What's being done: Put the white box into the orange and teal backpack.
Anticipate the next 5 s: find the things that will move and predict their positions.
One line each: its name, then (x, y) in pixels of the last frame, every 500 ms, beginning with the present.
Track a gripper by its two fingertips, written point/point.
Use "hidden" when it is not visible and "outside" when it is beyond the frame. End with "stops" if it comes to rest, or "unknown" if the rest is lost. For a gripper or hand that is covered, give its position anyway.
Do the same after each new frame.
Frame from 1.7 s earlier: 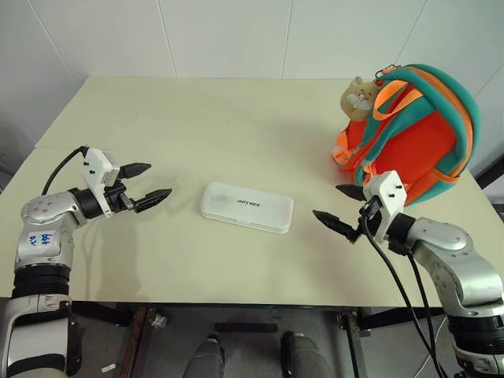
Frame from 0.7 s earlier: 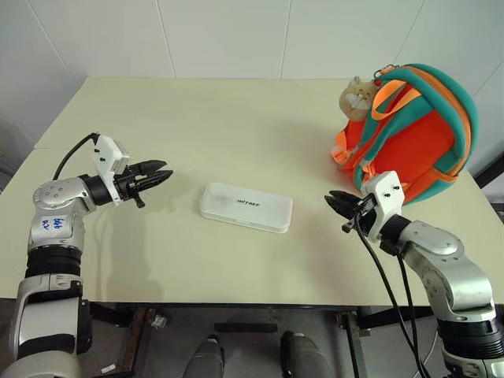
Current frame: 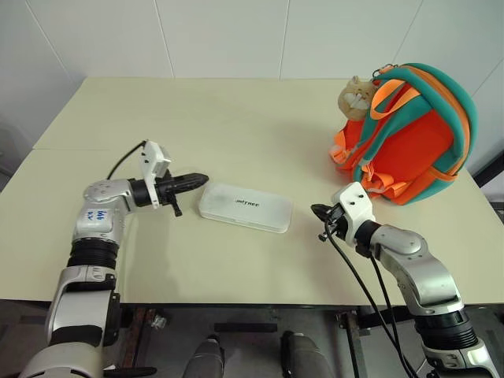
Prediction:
white plastic box: (247, 207) (247, 207) (247, 207) (249, 208) (251, 210) (250, 218) (252, 224) (254, 225) (254, 226) (256, 228) (258, 235)
left gripper: (207, 176)/(209, 179) (205, 182)/(207, 184) (204, 187)/(205, 189) (201, 195)/(202, 199) (204, 205)/(205, 210) (203, 219)/(203, 223) (203, 226)/(204, 229) (204, 226)/(205, 228) (205, 225)/(206, 227) (207, 229)/(207, 232) (208, 235)/(208, 237)
right gripper: (310, 207)/(313, 205) (310, 207)/(313, 205) (310, 208)/(313, 205) (302, 212)/(305, 209) (296, 218)/(299, 215) (298, 225)/(300, 222) (301, 231)/(302, 228) (302, 229)/(304, 226) (302, 227)/(303, 225) (303, 232)/(305, 229) (307, 239)/(308, 236)

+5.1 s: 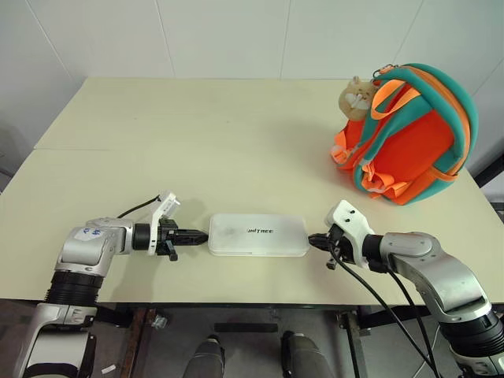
white plastic box: (258, 235) (258, 235) (258, 235) (258, 235) (258, 235) (256, 233) (256, 231) (256, 227) (257, 214) (256, 180) (252, 155)
left gripper: (209, 235)/(209, 238) (208, 233)/(208, 235) (209, 214)/(206, 217) (214, 217)/(207, 224) (219, 220)/(209, 232) (227, 220)/(214, 236) (230, 221)/(219, 233) (229, 218)/(220, 227) (227, 206)/(220, 216) (223, 178)/(217, 190) (218, 159)/(213, 173)
right gripper: (307, 239)/(309, 236) (313, 237)/(316, 235) (320, 235)/(328, 222) (315, 234)/(327, 217) (310, 234)/(325, 212) (305, 234)/(322, 208) (304, 234)/(321, 208) (314, 221)/(336, 199) (337, 197)/(368, 182) (353, 162)/(389, 156) (347, 136)/(384, 134)

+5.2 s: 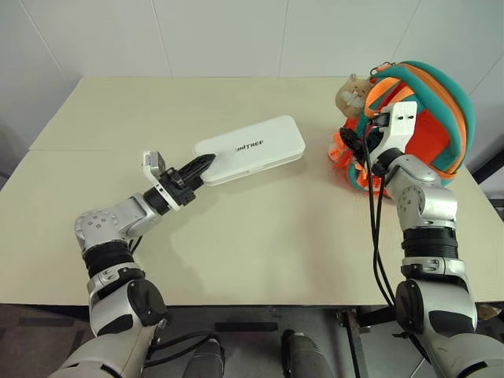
white plastic box: (250, 150) (229, 140) (217, 136) (194, 122) (204, 128) (175, 107) (181, 120) (197, 133) (217, 145) (247, 161) hidden
orange and teal backpack: (406, 132) (384, 134) (339, 145) (313, 165) (314, 183) (316, 179) stops
beige plush hamster keychain: (355, 98) (332, 102) (279, 117) (253, 158) (258, 186) (267, 184) (270, 178) (270, 179) (270, 184) (269, 194) (262, 187)
left gripper: (216, 155)/(212, 170) (199, 145)/(196, 160) (188, 140)/(186, 155) (164, 124)/(163, 141) (172, 131)/(170, 146) (128, 117)/(128, 132) (133, 124)/(131, 134) (155, 133)/(151, 134) (181, 141)/(177, 131) (215, 153)/(209, 132) (268, 177)/(266, 160)
right gripper: (341, 128)/(377, 128) (325, 123)/(341, 124) (282, 126)/(291, 124) (270, 172)/(276, 168) (287, 220)/(292, 213) (297, 212)/(302, 207) (298, 205)/(303, 200) (299, 204)/(304, 200) (299, 205)/(304, 201) (300, 207)/(306, 203) (291, 205)/(297, 202)

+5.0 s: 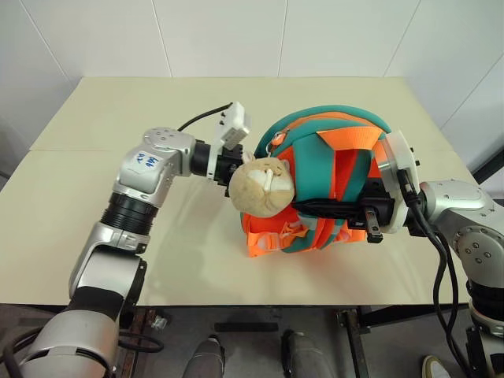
orange and teal backpack: (316, 178) (314, 177) (313, 175) (313, 175) (312, 173) (315, 174) (314, 180) (316, 180) (321, 181) stops
beige plush hamster keychain: (261, 187) (257, 182) (261, 177) (263, 177) (262, 172) (251, 153) (223, 155) (220, 183) (229, 196) (229, 203) (227, 203)
left gripper: (272, 179)/(270, 161) (271, 180)/(272, 151) (240, 177)/(239, 139) (242, 215)/(245, 166) (247, 189)/(244, 170) (237, 164)/(235, 155) (211, 162)/(210, 154) (209, 189)/(208, 181) (214, 197)/(210, 185) (197, 189)/(184, 163) (183, 180)/(171, 151)
right gripper: (291, 205)/(297, 202) (291, 203)/(296, 200) (290, 201)/(295, 198) (289, 201)/(294, 198) (288, 202)/(294, 198) (290, 203)/(295, 199) (290, 210)/(295, 205) (291, 211)/(297, 206) (306, 215)/(316, 201) (373, 223)/(394, 185) (456, 225)/(481, 191)

